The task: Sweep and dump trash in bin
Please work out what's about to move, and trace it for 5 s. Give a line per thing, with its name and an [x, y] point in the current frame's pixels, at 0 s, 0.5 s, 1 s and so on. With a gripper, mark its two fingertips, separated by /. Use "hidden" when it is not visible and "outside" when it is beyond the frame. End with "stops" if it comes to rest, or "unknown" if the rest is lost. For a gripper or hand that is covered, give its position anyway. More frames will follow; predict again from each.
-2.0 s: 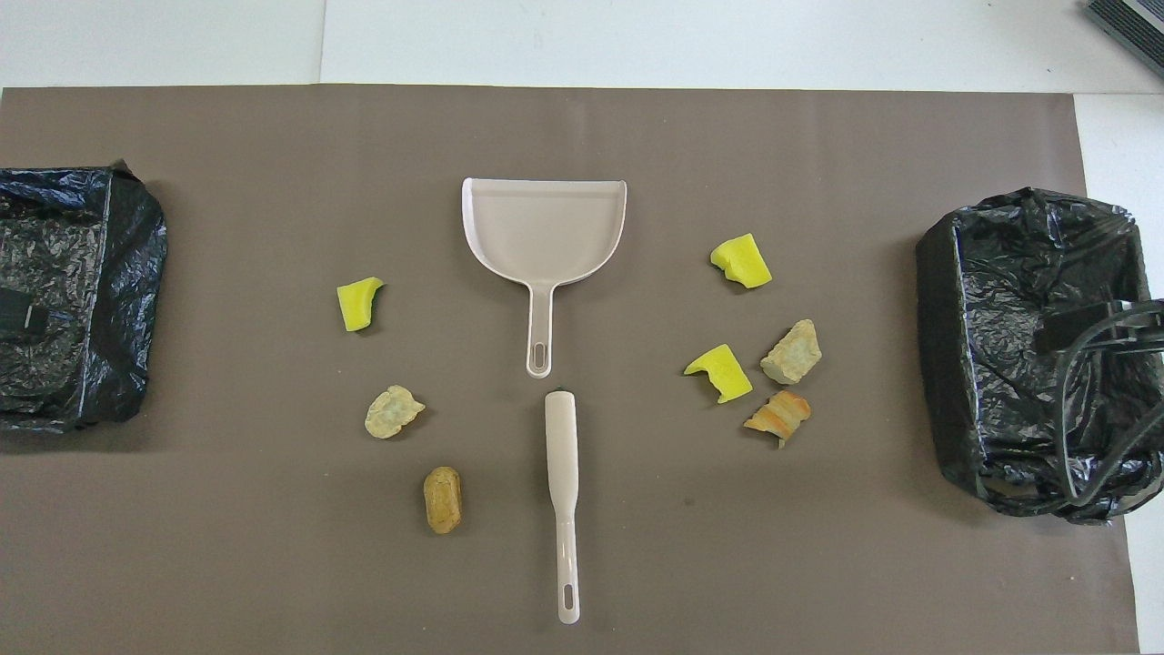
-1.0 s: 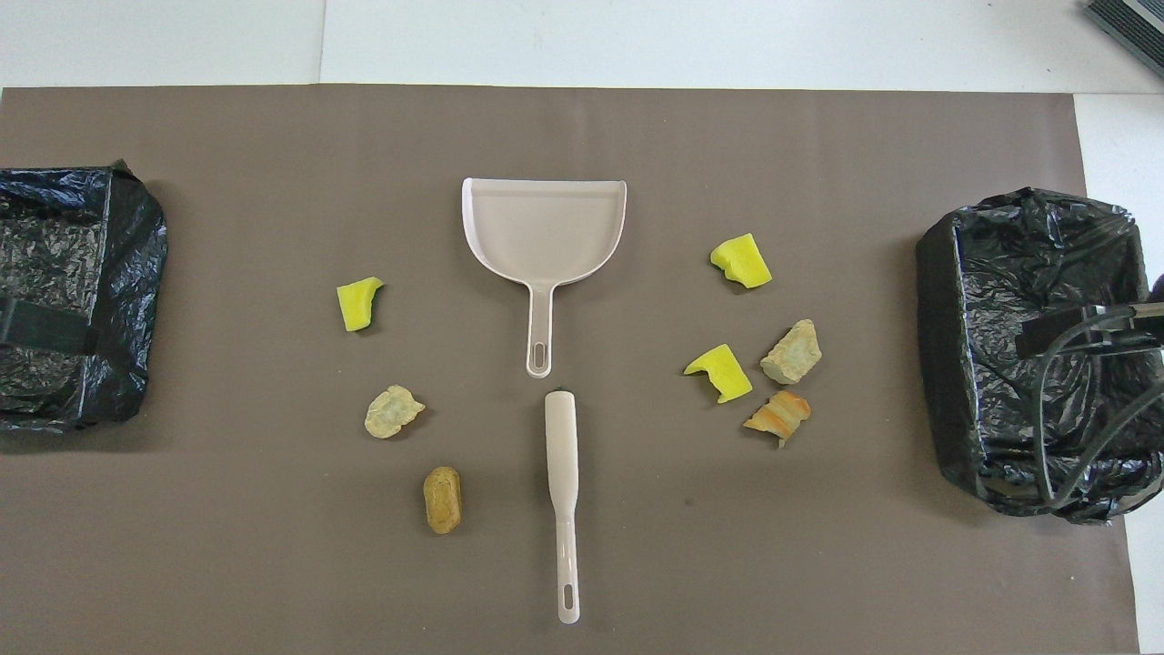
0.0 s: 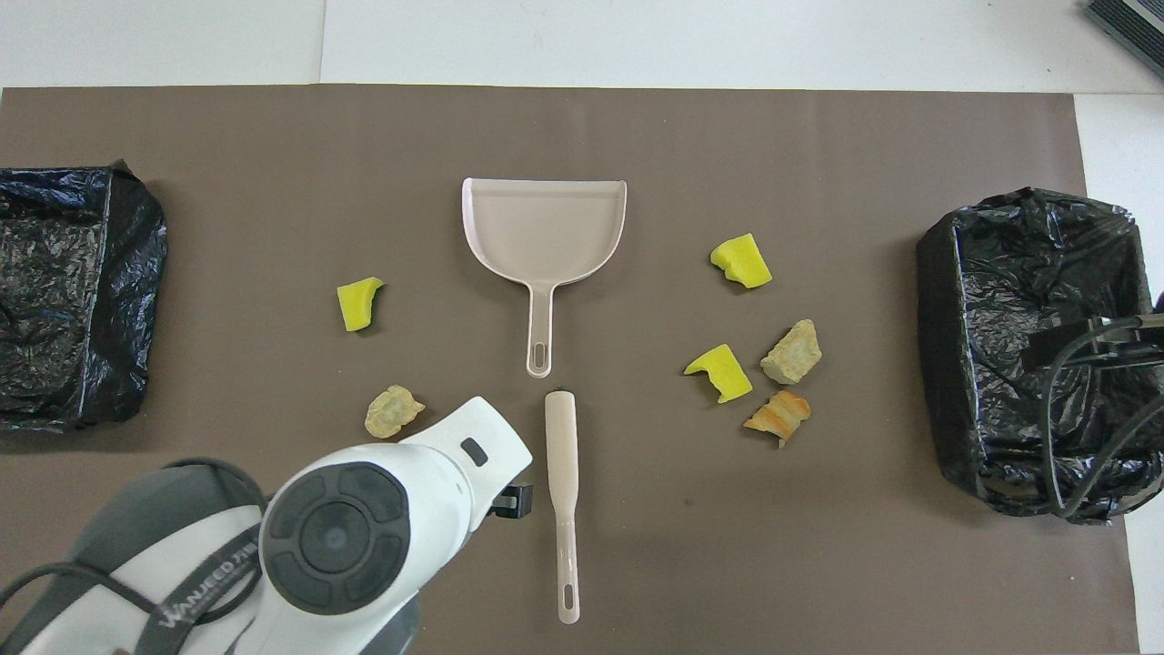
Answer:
beige hand brush: [564, 502] [564, 502] [560, 505] [536, 523] [504, 539] [458, 568] [411, 515] [345, 412] [283, 375] [280, 314] [283, 273]
pale bread chunk: [393, 411] [393, 411] [393, 411] [393, 411] [393, 411] [393, 411] [393, 411] hidden [387, 378] [369, 377] [374, 377]
brown oblong nugget: hidden [442, 499] [442, 499] [442, 499] [442, 499] [437, 499] [403, 476] [352, 448] [344, 441] stops
robot's left gripper: [502, 489]/[418, 483] [596, 537]/[524, 531] [582, 539]/[540, 536] [547, 558]/[528, 557] [480, 589]/[460, 589] [447, 604]/[427, 601] [363, 487]/[344, 483] [325, 439]/[305, 436] [264, 398]/[244, 393] [269, 315]/[254, 303] [250, 323]/[240, 308]
robot's right gripper: [1133, 356]/[1033, 359] [1122, 369]/[1024, 376] [1105, 381]/[1011, 389] [1105, 381]/[1011, 389] [1076, 371]/[981, 371] [900, 320]/[815, 304] [760, 313]/[687, 292] [627, 317]/[560, 290] [579, 321]/[513, 305] [573, 338]/[506, 329] [570, 343]/[517, 338]

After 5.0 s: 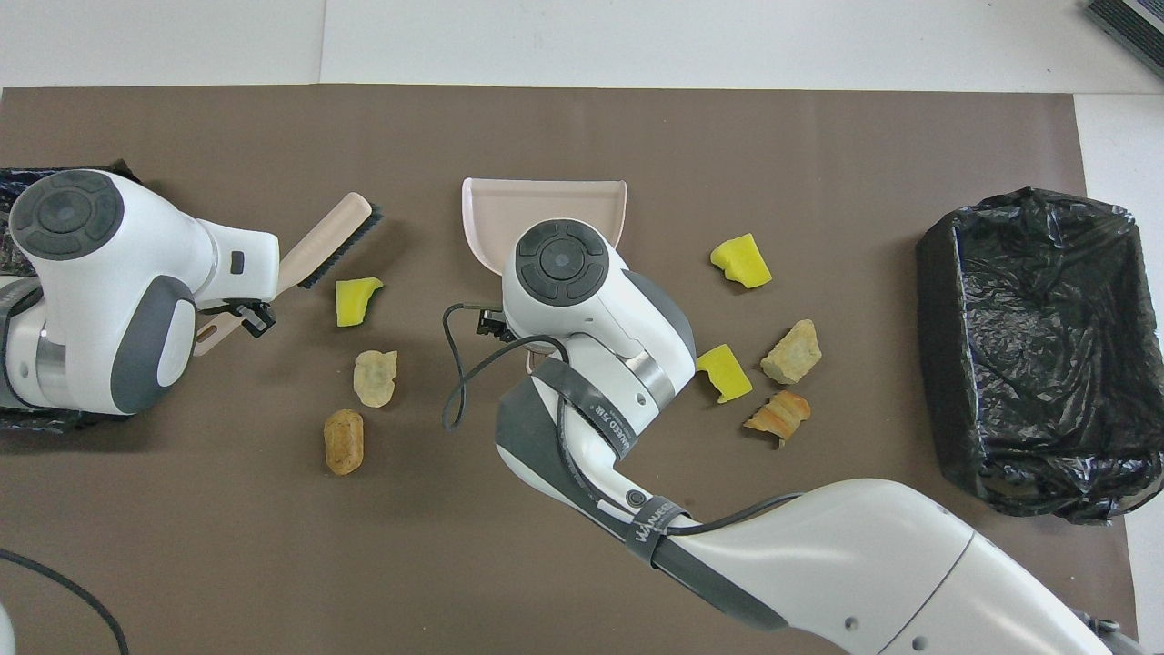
beige dustpan: [544, 244] [544, 244] [546, 220] [553, 208] [551, 314] [547, 402] [544, 409] [544, 406] [544, 404] [544, 411] [544, 415]
beige hand brush: [284, 271] [252, 368] [195, 415] [193, 433] [199, 434] [278, 460] [369, 459] [466, 477] [492, 490] [406, 552] [370, 578]
yellow sponge piece: [355, 300] [335, 364] [322, 378] [322, 380] [322, 380] [324, 380] [387, 368] [489, 374] [545, 364] [536, 370] [531, 373]
pale bread chunk: [375, 377] [371, 398] [375, 402] [375, 402] [375, 402] [376, 402] [412, 412] [500, 431] [530, 436] [519, 459] [513, 469]
brown oblong nugget: [344, 440] [344, 442] [344, 453] [344, 453] [344, 453] [346, 454] [395, 466] hidden hidden [404, 484] [408, 481]
robot's left gripper: [250, 327]/[240, 312] [212, 403]/[202, 389] [163, 454]/[148, 442] [170, 473]/[151, 467] [212, 482]/[191, 483] [295, 489]/[274, 494] [387, 488]/[369, 493] [486, 508]/[468, 511] [483, 560]/[462, 563] [414, 606]/[394, 618] [425, 588]/[408, 602]
robot's right gripper: [569, 343]/[518, 338] [560, 339]/[526, 336] [564, 314]/[540, 315] [632, 324]/[609, 334] [655, 399]/[642, 420] [661, 421]/[654, 445] [657, 427]/[651, 450] [658, 426]/[652, 449] [659, 426]/[652, 449] [658, 422]/[654, 446] [658, 416]/[655, 440]

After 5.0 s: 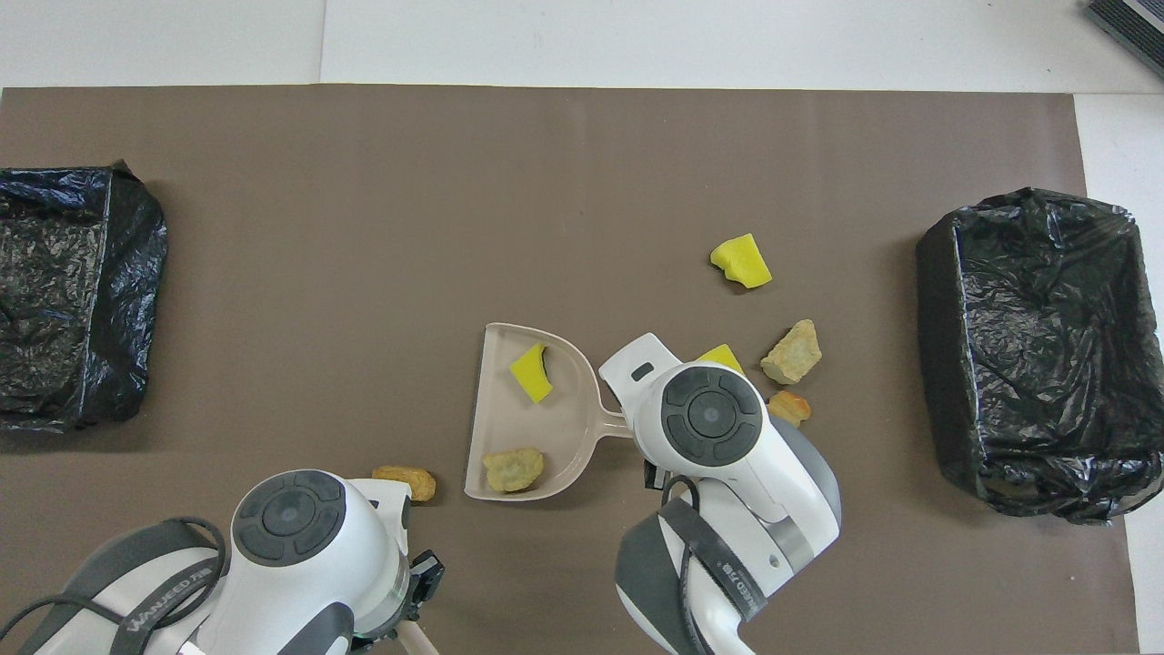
beige dustpan: [544, 415] [544, 417] [547, 415] [547, 415] [557, 394] [586, 340] [724, 284] [971, 294] [1121, 350] [1157, 356] [1149, 348]
beige hand brush: [364, 582] [437, 527] [501, 497] [474, 504] [436, 557] [446, 598] [497, 615] stops
yellow sponge piece: [531, 373] [531, 375] [538, 359] [527, 355] [540, 332] [576, 278] [707, 219] [943, 226] [1083, 286] [1105, 296] [1074, 301]
pale bread chunk: [513, 469] [513, 462] [565, 439] [568, 433] [573, 413] [600, 365] [737, 317] [979, 326] [1130, 380] [1158, 377] [1072, 381]
brown oblong nugget: [404, 484] [457, 451] [536, 404] [526, 402] [531, 372] [562, 316] [695, 260] [937, 270] [1087, 331] [1112, 339] [1038, 342]
robot's left gripper: [422, 593]/[405, 607] [454, 557]/[435, 562] [512, 532]/[492, 533] [492, 539]/[471, 539] [435, 613]/[413, 613] [454, 635]/[433, 637] outside [522, 644]/[483, 646] [459, 524]/[381, 517] [290, 427]/[193, 418] [171, 374]/[61, 357]
robot's right gripper: [658, 416]/[655, 440] [658, 415]/[656, 439] [660, 415]/[657, 439] [660, 415]/[657, 439] [671, 406]/[666, 430] [708, 367]/[700, 391] [876, 315]/[868, 341] [1130, 334]/[1124, 362] outside outside outside

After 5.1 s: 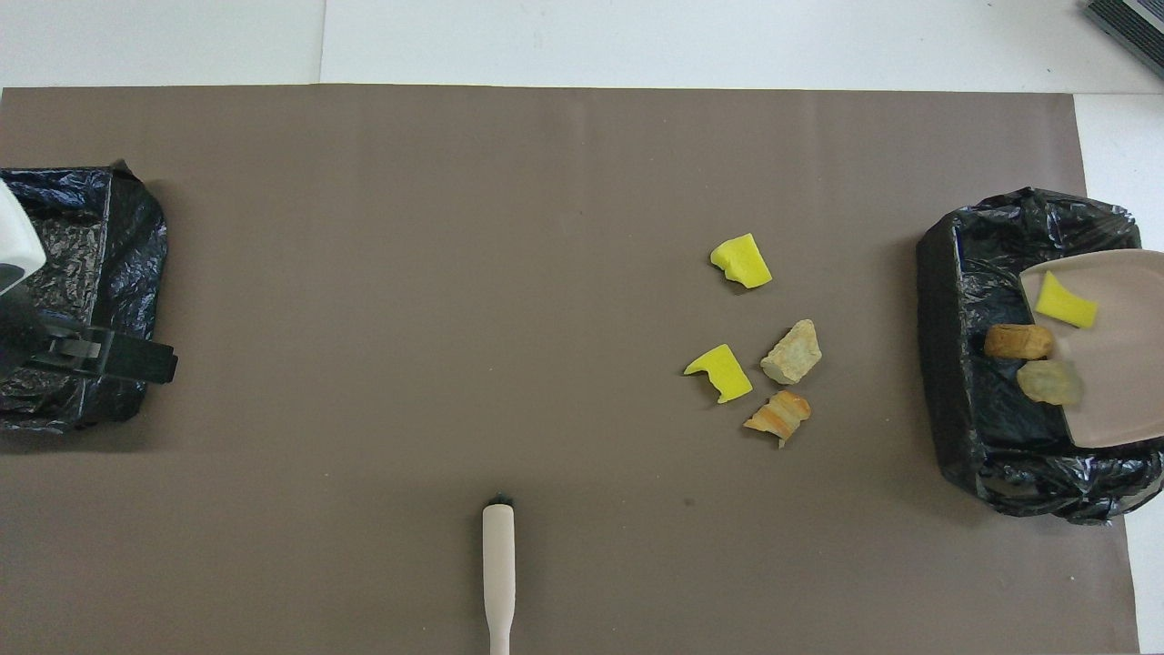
beige dustpan: [1146, 346] [1139, 333] [1145, 334] [1122, 306] [977, 245] [788, 224] [635, 236] [530, 256] [520, 263] stops
yellow sponge piece: [1066, 302] [1049, 301] [1016, 325] [1022, 317] hidden hidden [1020, 315] stops
pale bread chunk: [1049, 382] [1004, 408] [1004, 408] [1004, 408] [1004, 408] hidden [1004, 408] stops
brown oblong nugget: [1018, 342] [986, 337] [988, 340] [988, 340] hidden hidden [988, 340] stops
robot's left gripper: [165, 367]/[55, 351] [149, 361]/[38, 344] [121, 356]/[9, 341] [105, 348]/outside [101, 340]/outside [101, 342]/outside [101, 344]/outside [96, 339]/outside [124, 306]/[17, 282] [201, 276]/[105, 251] [266, 246]/[173, 232]
robot's right gripper: outside outside outside outside [1145, 298]/[1120, 323] [855, 319]/[825, 327] [644, 332]/[618, 334] [537, 357]/[513, 356] [525, 357]/[501, 355] [528, 365]/[501, 364] [580, 353]/[508, 349]

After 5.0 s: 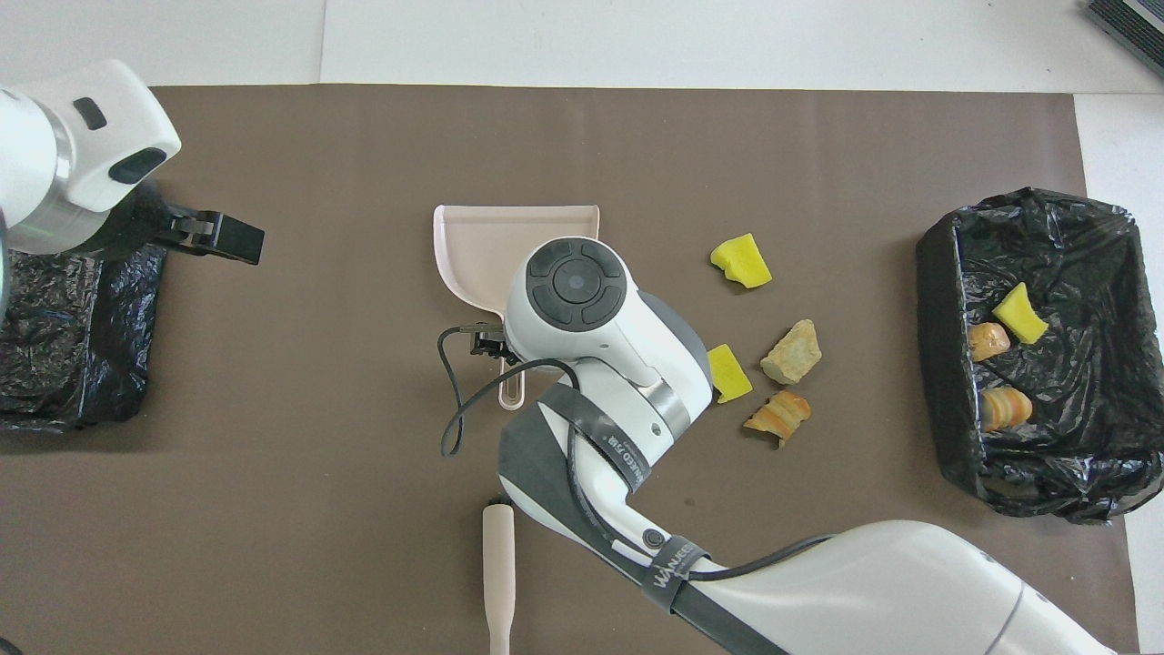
beige dustpan: [516, 269] [516, 269] [516, 269] [516, 269] [509, 262] [493, 245] [461, 245] [418, 251] [442, 275] [492, 312] [520, 332]
beige hand brush: [498, 608] [498, 608] [498, 608] [498, 608] [498, 608] [498, 608] [498, 608] [498, 608] [498, 608] [502, 603] [557, 577]
robot's left gripper: [254, 249]/[160, 234] [437, 249]/[355, 249] [528, 322]/[458, 321] [548, 351]/[485, 350] [520, 346]/[497, 346] [471, 332]/[449, 324] [387, 311]/[370, 293] [313, 284]/[305, 260] [335, 298]/[331, 274] [398, 325]/[397, 301] [429, 342]/[428, 319]
robot's right gripper: [573, 353]/[502, 350] [646, 440]/[562, 440] [695, 620]/[613, 628] outside outside [671, 653]/outside [589, 641]/[511, 653] outside outside outside [565, 638]/[545, 639]

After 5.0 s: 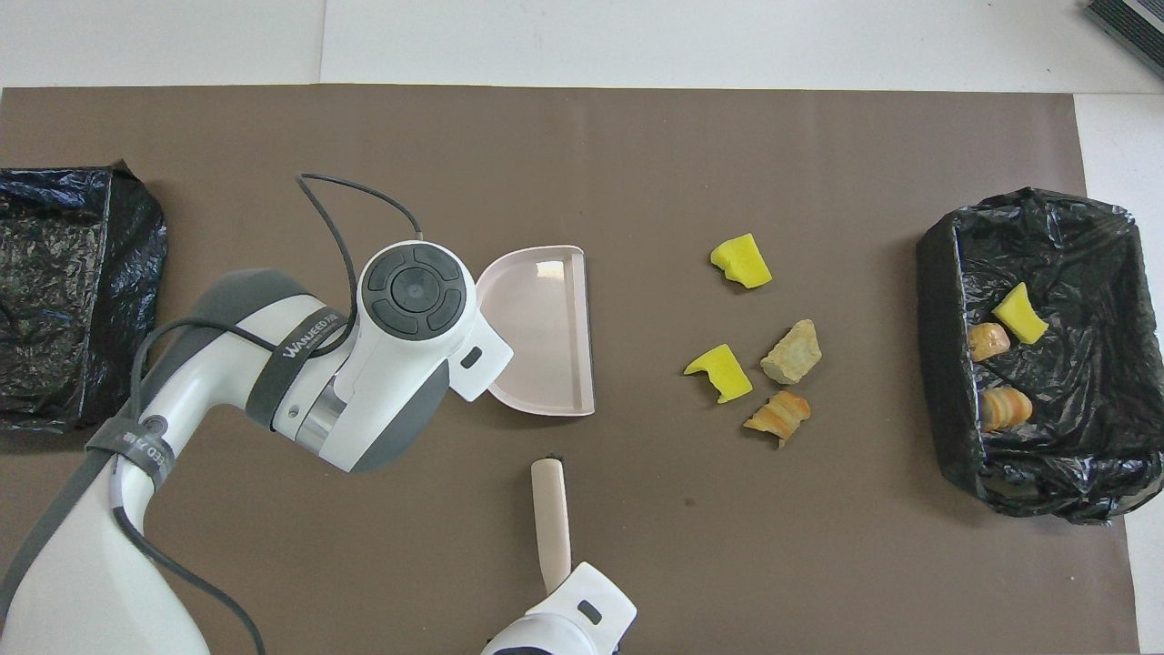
beige dustpan: [522, 333] [548, 351] [566, 371] [580, 384] [591, 408] [592, 416] [582, 411] [559, 378] [554, 350] [552, 354] [549, 362]
beige hand brush: [560, 575] [707, 532] [851, 419] [860, 423] [798, 443] [695, 452] [688, 433] [806, 353] [835, 301] [748, 339] [651, 404]
notched yellow sponge piece: [720, 371] [720, 371] [720, 371] [720, 371] [689, 378] [608, 379] [566, 375] [539, 350] [531, 326] [530, 331] hidden
beige bread wedge: [791, 353] [791, 353] [791, 353] [791, 353] [745, 365] [649, 381] [606, 383] [582, 351] [571, 322] [568, 327] [549, 333]
orange striped croissant piece: [778, 417] [778, 417] [778, 417] [778, 417] [743, 426] hidden hidden [544, 406] [547, 390] [545, 394] [544, 402]
yellow sponge chunk: [740, 260] [740, 260] [740, 260] [740, 260] [740, 260] [740, 260] [740, 260] [740, 260] [740, 260] [671, 298] [586, 351]
robot's left gripper: [430, 343]/[429, 319] [457, 360]/[457, 336] [476, 391]/[473, 368] [496, 411]/[491, 389] [504, 438]/[500, 415] [498, 440]/[494, 418] [489, 437]/[484, 415] [469, 421]/[460, 400] [471, 400]/[460, 380] [468, 408]/[458, 388] [463, 415]/[454, 395]
robot's right gripper: [572, 636]/[551, 638] [726, 607]/[702, 608] [879, 470]/[856, 473] [909, 452]/[889, 456] [819, 488]/[800, 489] [693, 504]/[676, 504] [685, 493]/[666, 495] [840, 402]/[821, 410] [867, 317]/[849, 326] [770, 371]/[754, 379] [666, 454]/[650, 462]

